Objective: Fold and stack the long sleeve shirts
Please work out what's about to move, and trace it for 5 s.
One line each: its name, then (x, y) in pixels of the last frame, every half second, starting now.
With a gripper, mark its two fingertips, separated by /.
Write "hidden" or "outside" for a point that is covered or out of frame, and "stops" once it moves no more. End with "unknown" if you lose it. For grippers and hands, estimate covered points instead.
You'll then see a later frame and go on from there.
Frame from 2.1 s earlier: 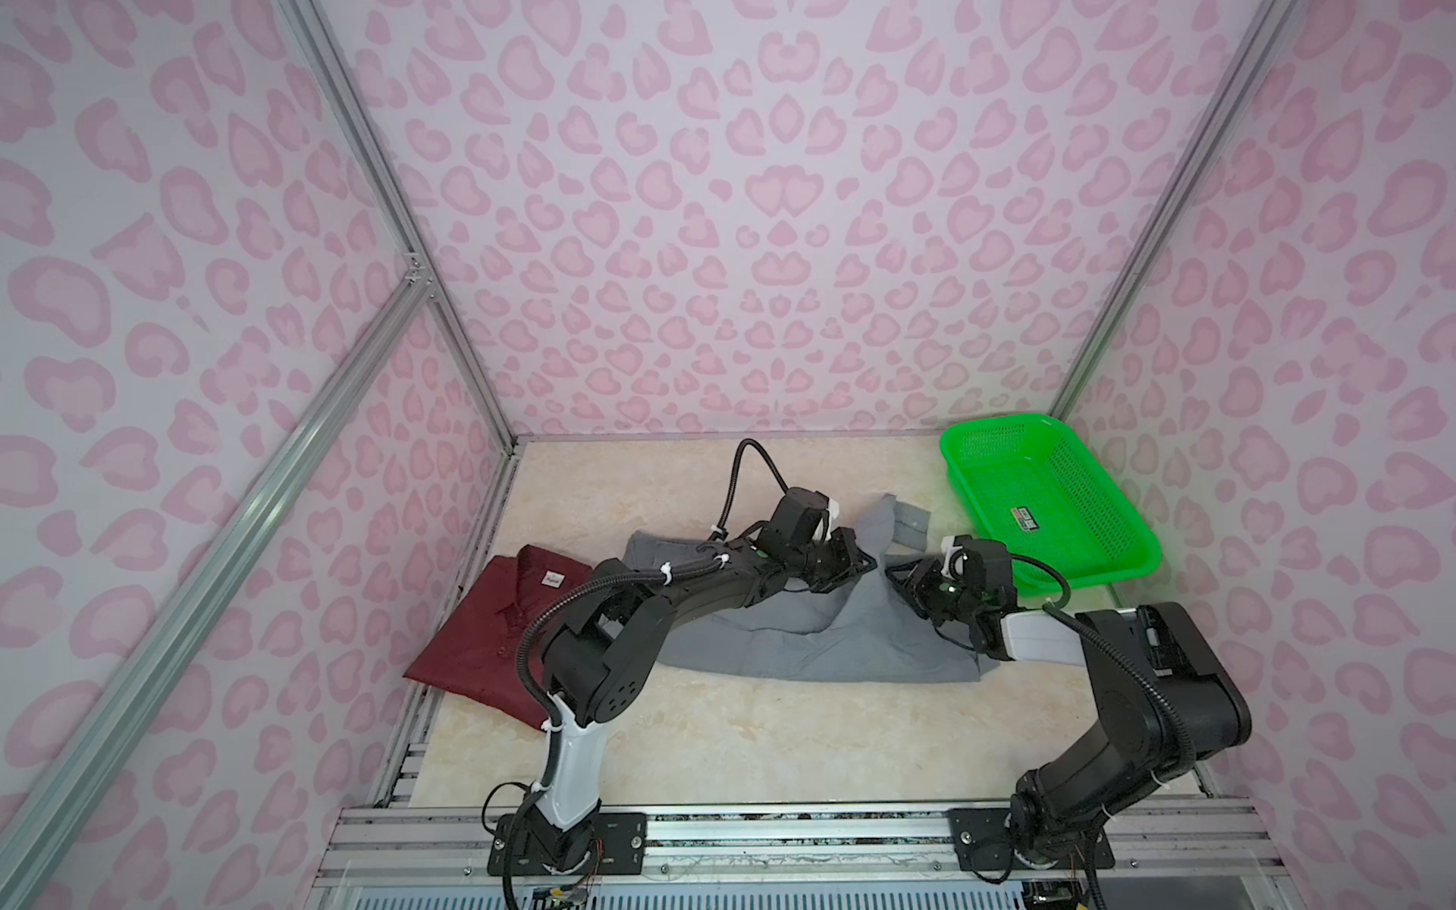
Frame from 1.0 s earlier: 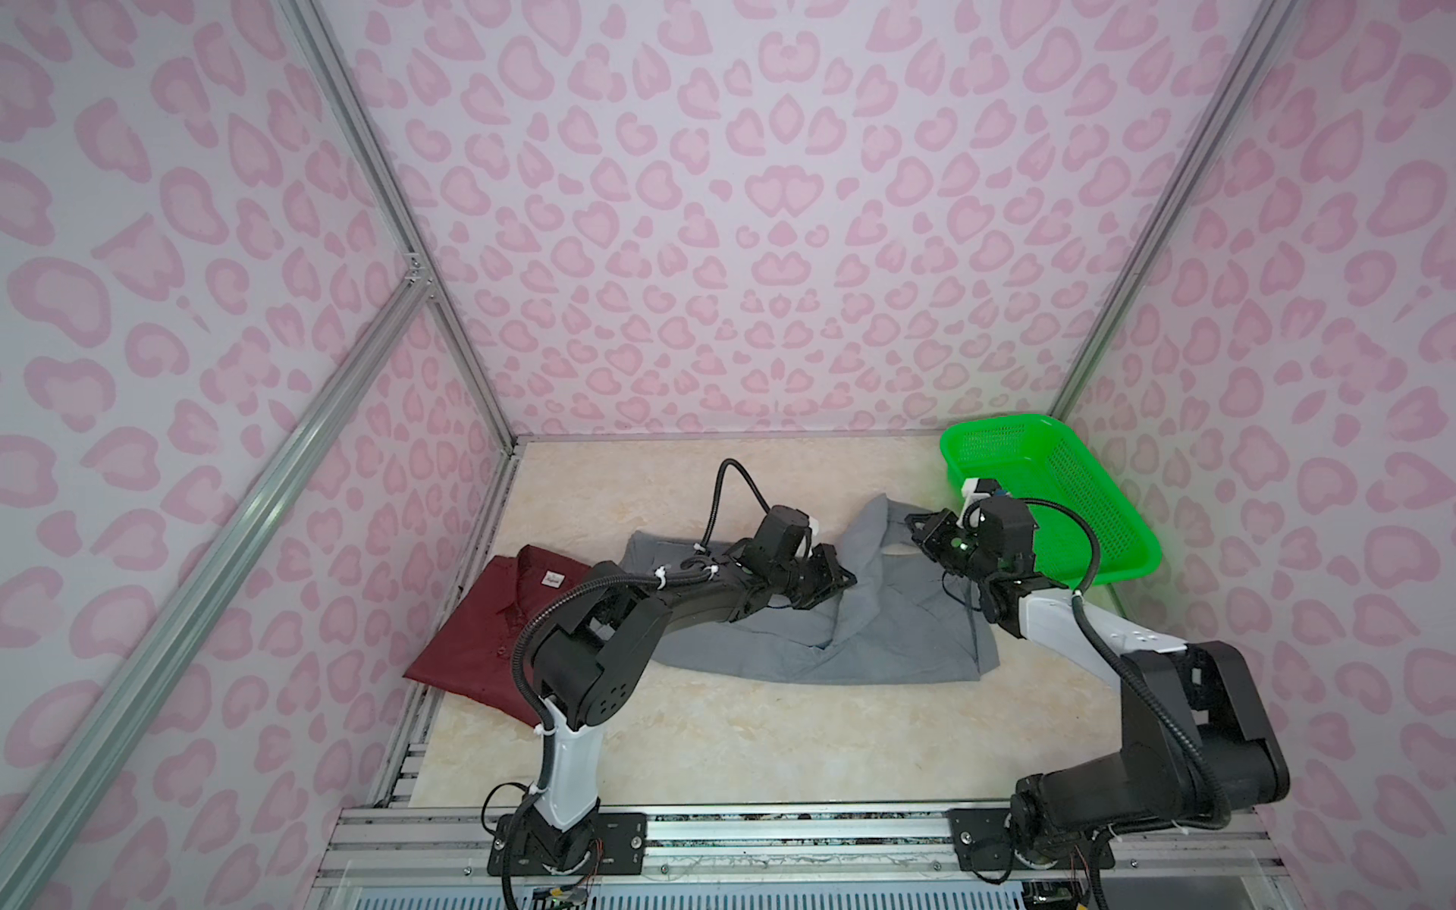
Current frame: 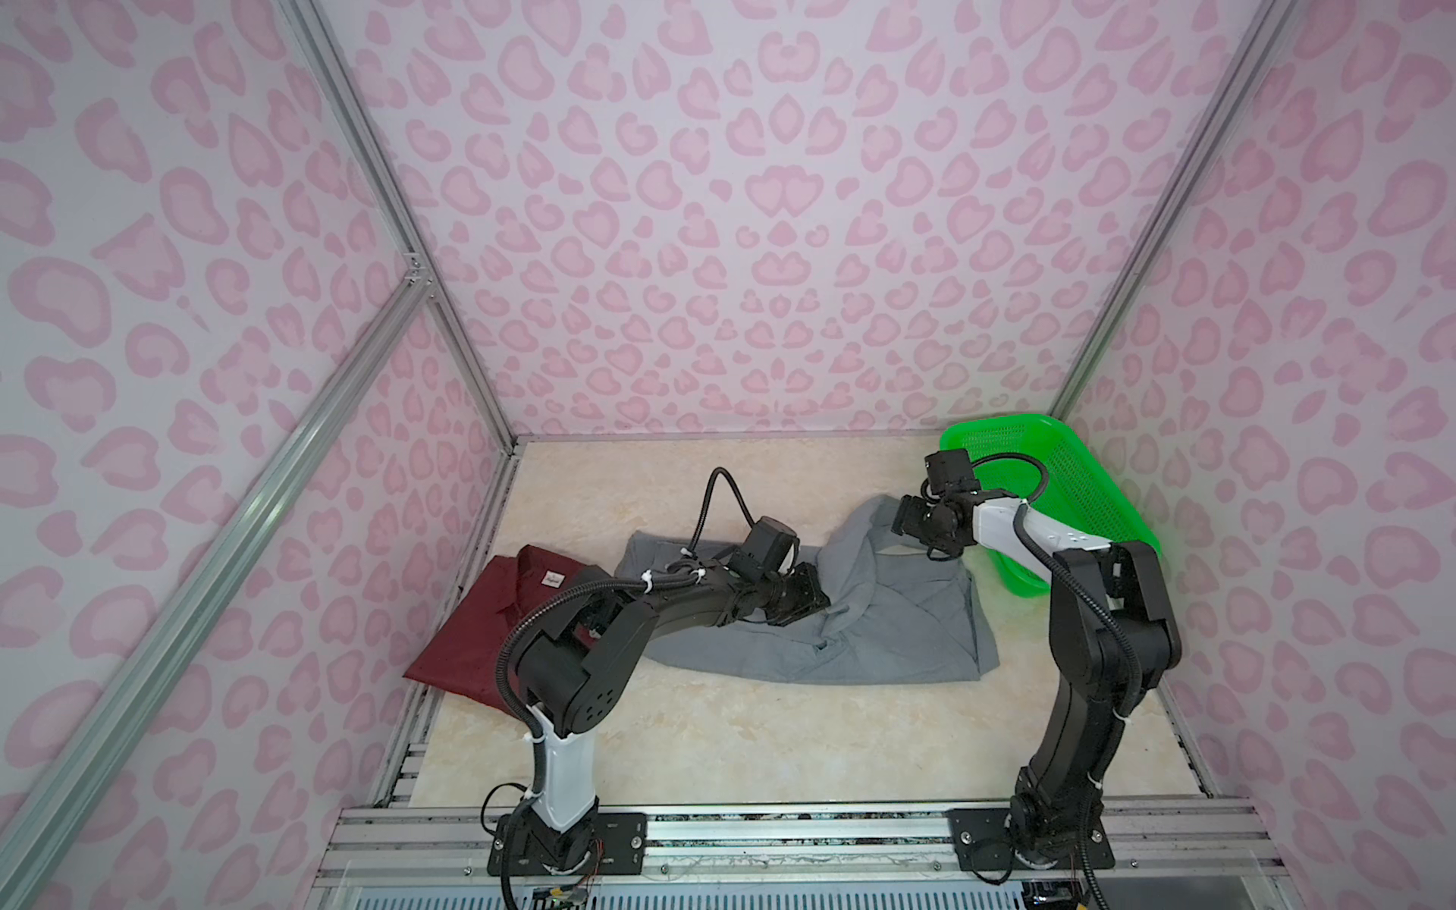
robot's left gripper: (830, 604)/(831, 603) (827, 606)/(828, 606) (829, 596)/(833, 595) (789, 569)/(811, 558) (760, 595)/(784, 587) (755, 602)/(778, 595) (748, 602)/(773, 595) (730, 605)/(763, 596) (707, 598)/(740, 578) (714, 576)/(740, 560) (717, 553)/(731, 547)
robot's right gripper: (897, 522)/(934, 537) (911, 533)/(933, 540) (915, 512)/(916, 512) (890, 421)/(892, 421) (810, 446)/(811, 445) (746, 500)/(769, 496) (812, 498)/(834, 498) (821, 550)/(837, 551) (793, 575)/(809, 575) (833, 529)/(860, 529) (877, 520)/(910, 515)

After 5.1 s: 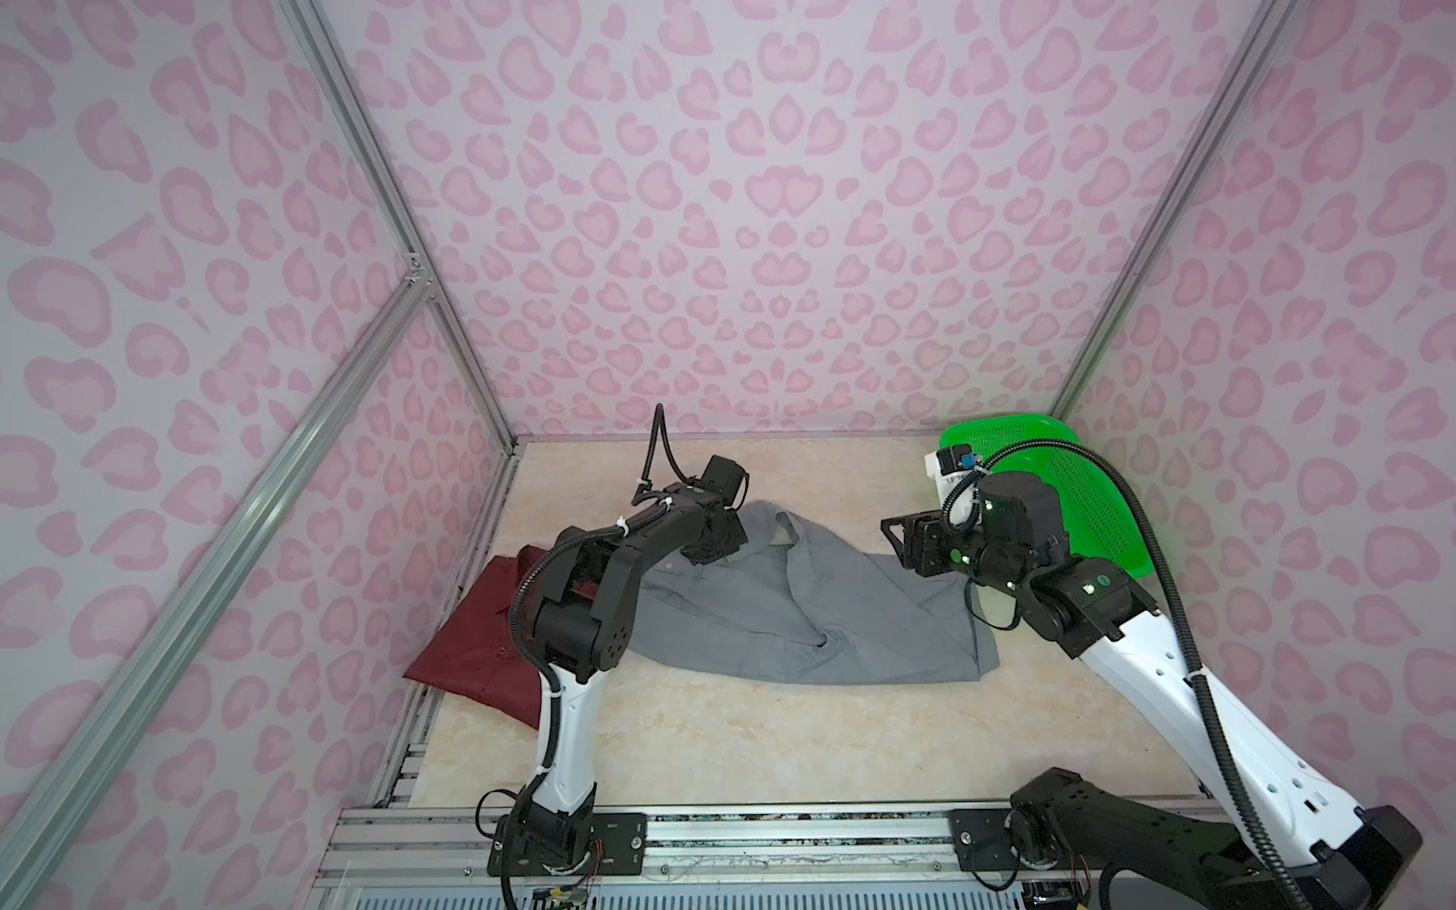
robot's left gripper: (719, 550)/(729, 546) (728, 537)/(729, 537) (745, 502)/(746, 502) (779, 370)/(780, 370) (891, 390)/(891, 390) (913, 495)/(913, 496) (843, 619)/(843, 620) (758, 544)/(758, 545) (731, 536)/(731, 537) (768, 566)/(769, 567) (783, 594)/(783, 595)
robot's right gripper: (883, 524)/(917, 518) (885, 549)/(920, 542) (888, 555)/(933, 553) (872, 552)/(921, 555) (906, 553)/(956, 564) (965, 550)/(1017, 573) (948, 546)/(988, 572) (924, 560)/(962, 584) (875, 569)/(915, 586) (865, 494)/(890, 497) (826, 551)/(830, 534)

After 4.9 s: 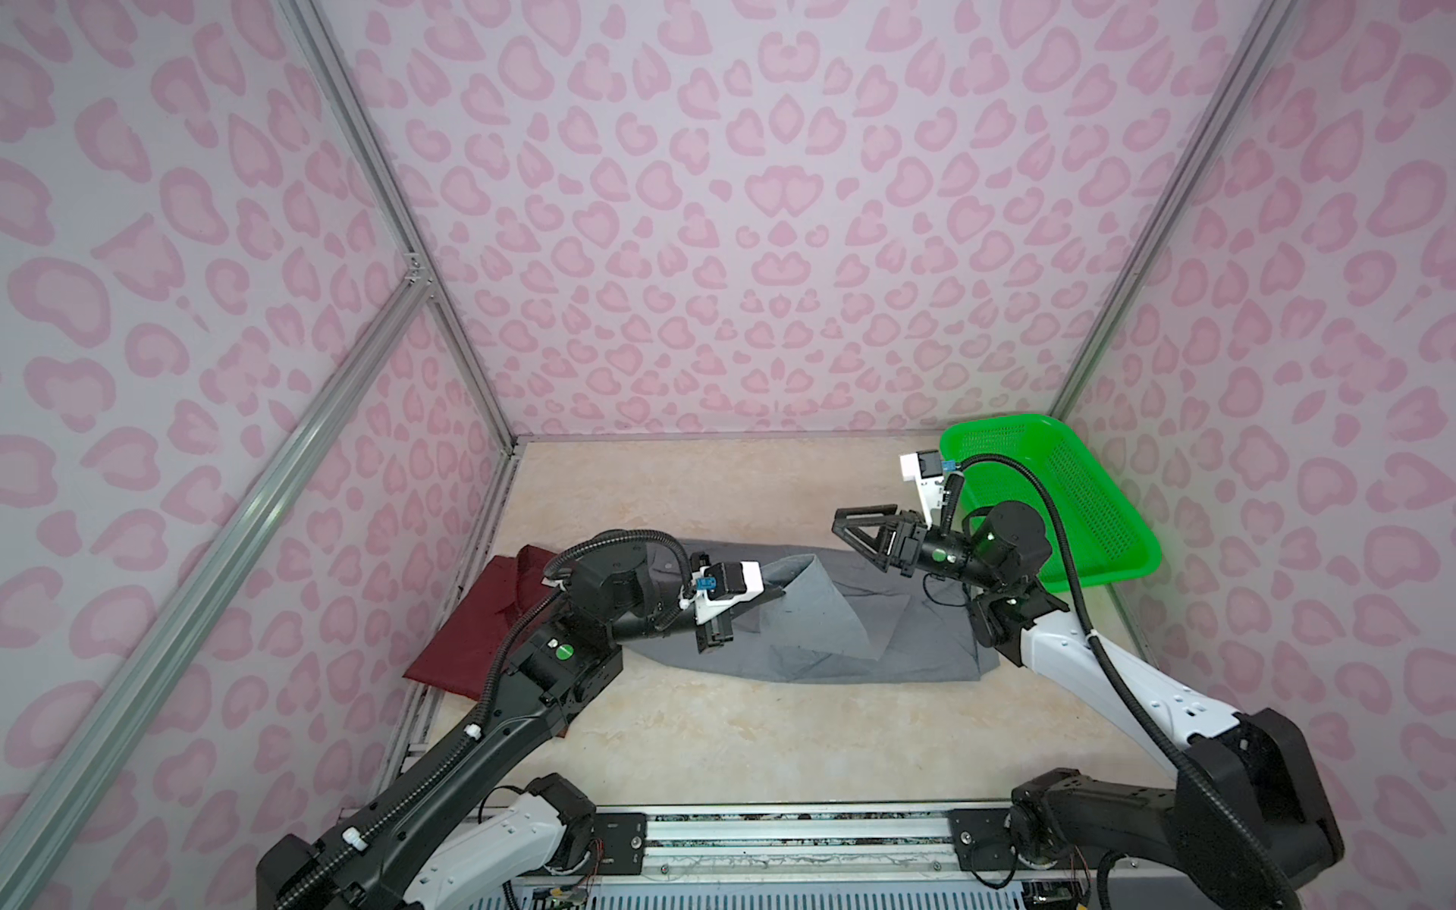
robot's left gripper: (783, 592)/(783, 593) (784, 594)/(784, 595) (776, 559)/(784, 584) (693, 495)/(748, 551) (590, 546)/(658, 557) (572, 561)/(640, 564) (566, 563)/(634, 565) (559, 564)/(627, 563) (550, 567)/(620, 563) (566, 563)/(634, 561) (658, 574)/(715, 572)
robot's right gripper: (835, 525)/(836, 515) (818, 607)/(823, 590) (832, 572)/(833, 571) (897, 465)/(898, 465) (803, 519)/(805, 518) (731, 550)/(732, 549) (730, 511)/(731, 511) (677, 552)/(678, 551) (665, 598)/(683, 593) (730, 571)/(762, 572) (841, 618)/(871, 629)

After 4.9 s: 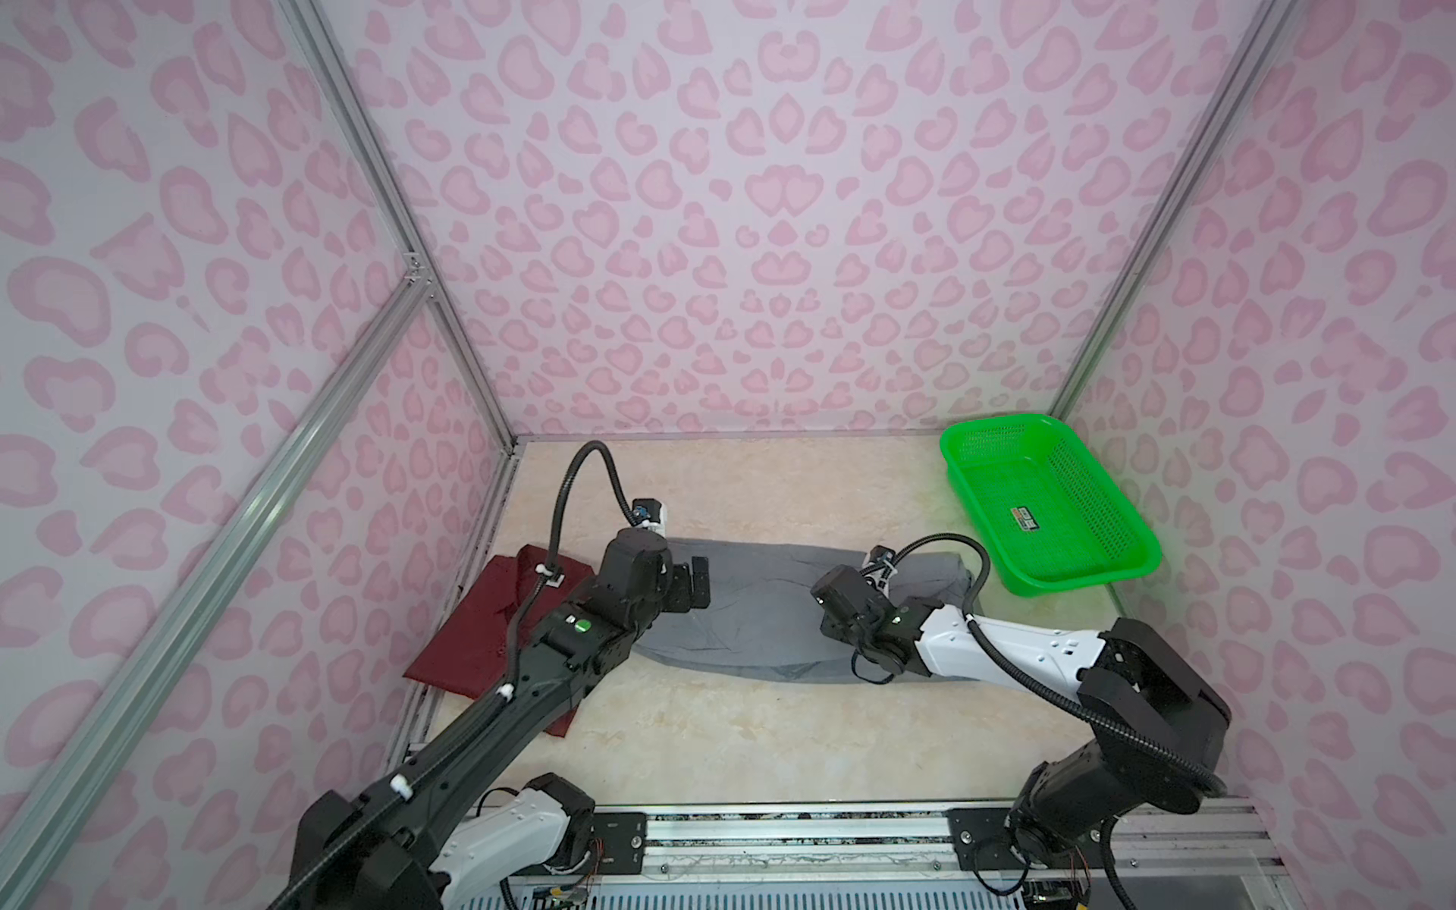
grey long sleeve shirt: (798, 610) (789, 583) (780, 576) (778, 578) (778, 578) (795, 585) (816, 593) (837, 601) (842, 605) (843, 613) (844, 619)
robot's left gripper: (647, 562)/(707, 563) (677, 642)/(727, 629) (721, 670)/(769, 650) (746, 666)/(793, 636) (638, 603)/(683, 569) (615, 604)/(657, 568) (631, 629)/(671, 592) (709, 647)/(751, 620) (762, 671)/(792, 660) (781, 739)/(802, 732) (766, 737)/(800, 724)
robot's right gripper: (832, 607)/(861, 618) (858, 589)/(883, 603) (844, 525)/(867, 535) (843, 517)/(868, 523) (745, 608)/(768, 609) (752, 655)/(775, 656) (858, 665)/(884, 668) (881, 674)/(911, 681) (861, 710)/(886, 723) (869, 684)/(893, 699) (903, 713)/(932, 727)

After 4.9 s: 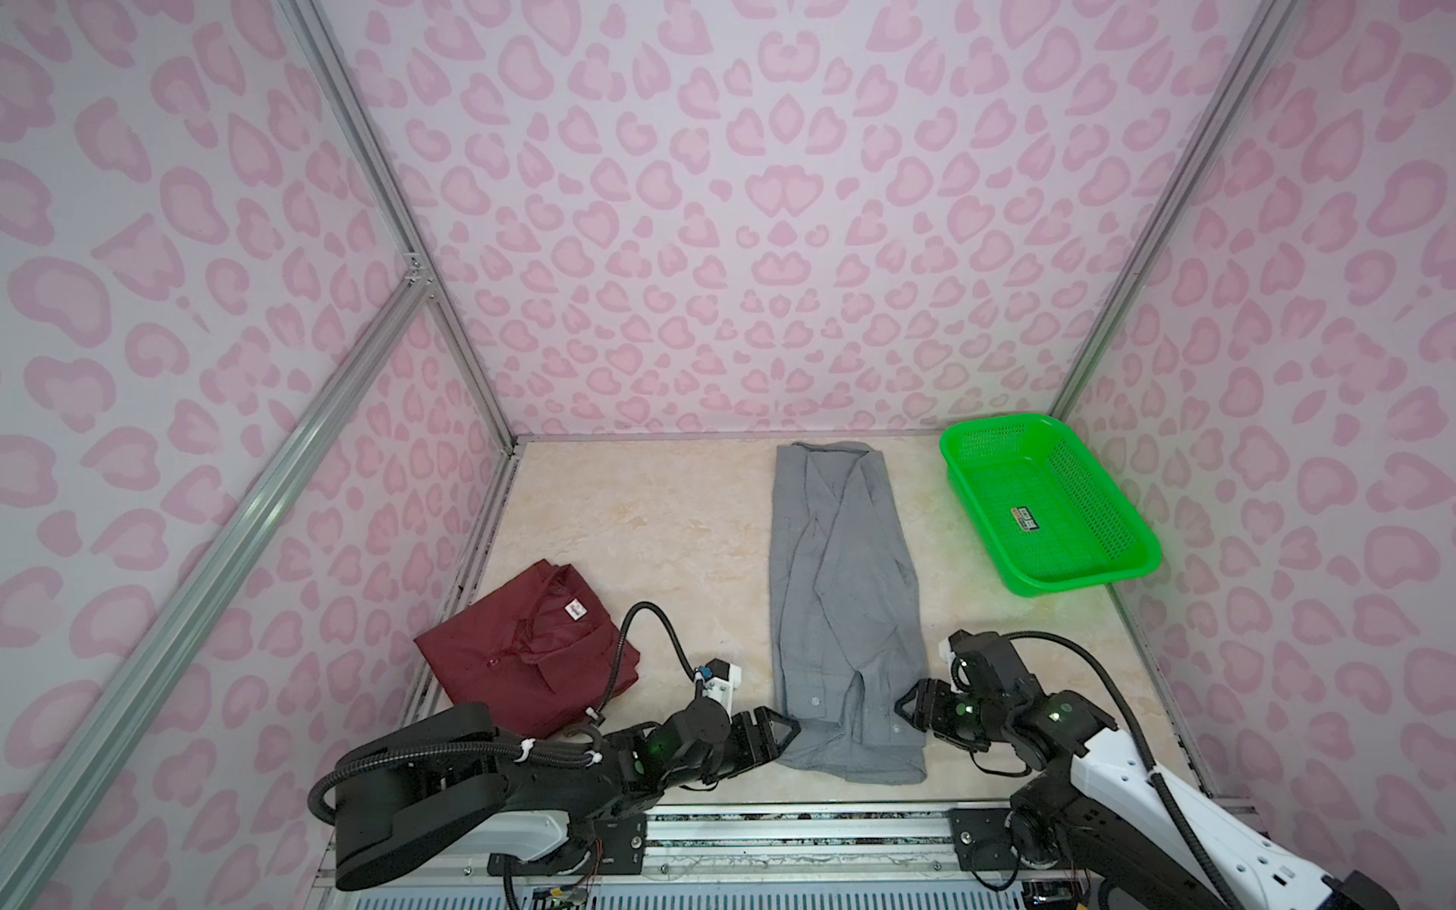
grey long sleeve shirt: (844, 619) (844, 619) (849, 621) (851, 626) (847, 629) (834, 625) (817, 614) (810, 592) (810, 580) stops
robot's left gripper: (768, 742)/(797, 728) (772, 716)/(809, 704) (805, 733)/(819, 728) (806, 736)/(823, 730) (812, 737)/(813, 737) (795, 743)/(796, 742) (783, 712)/(784, 712) (771, 661)/(772, 660) (763, 637)/(764, 636) (758, 635)/(762, 630) (740, 644)/(773, 607)
robot's right gripper: (896, 708)/(925, 721) (907, 726)/(931, 742) (894, 723)/(906, 733) (909, 736)/(928, 749) (909, 741)/(916, 745) (903, 746)/(905, 746) (884, 694)/(885, 694) (862, 647)/(863, 647) (862, 627)/(862, 628) (857, 626)/(859, 627) (853, 609)/(871, 620)

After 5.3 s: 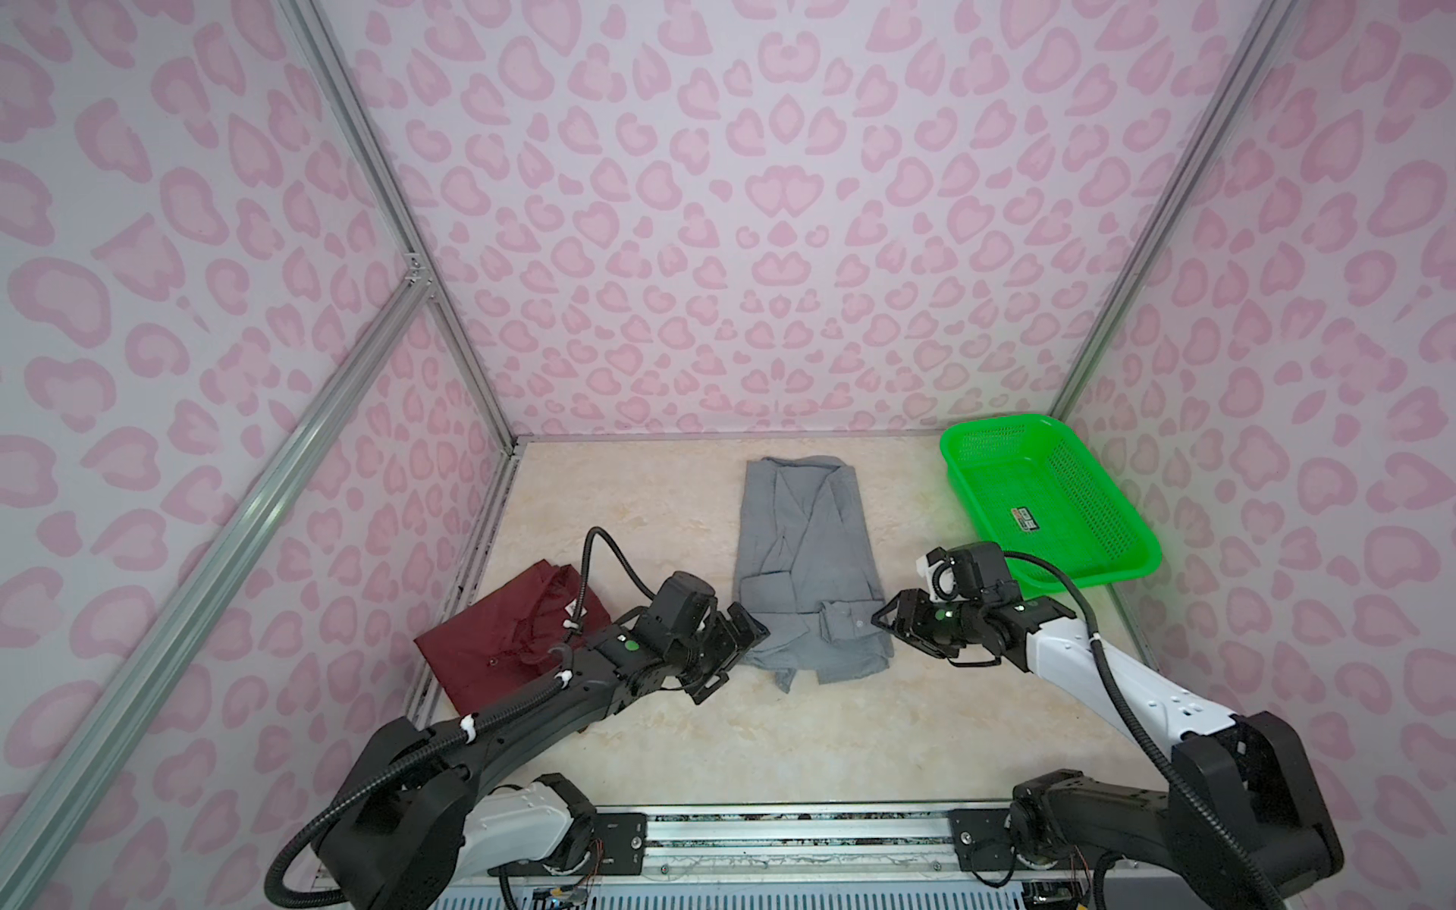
grey long sleeve shirt: (810, 576) (810, 576) (810, 570) (810, 566) (810, 566) (810, 566) (807, 581) (794, 678) (802, 683) stops
robot's left gripper: (730, 675)/(768, 634) (738, 712)/(767, 687) (758, 682)/(788, 659) (768, 629)/(799, 604) (758, 555)/(789, 527) (775, 585)/(806, 560) (772, 592)/(802, 567) (709, 547)/(756, 522) (692, 710)/(746, 692) (699, 770)/(755, 754) (701, 680)/(753, 665)
robot's right gripper: (872, 620)/(894, 633) (889, 672)/(908, 683) (869, 651)/(892, 661) (856, 602)/(878, 614) (857, 566)/(878, 578) (841, 562)/(842, 563) (848, 586)/(849, 586) (821, 689)/(834, 697) (857, 580)/(879, 587) (856, 607)/(872, 608) (886, 657)/(902, 662)

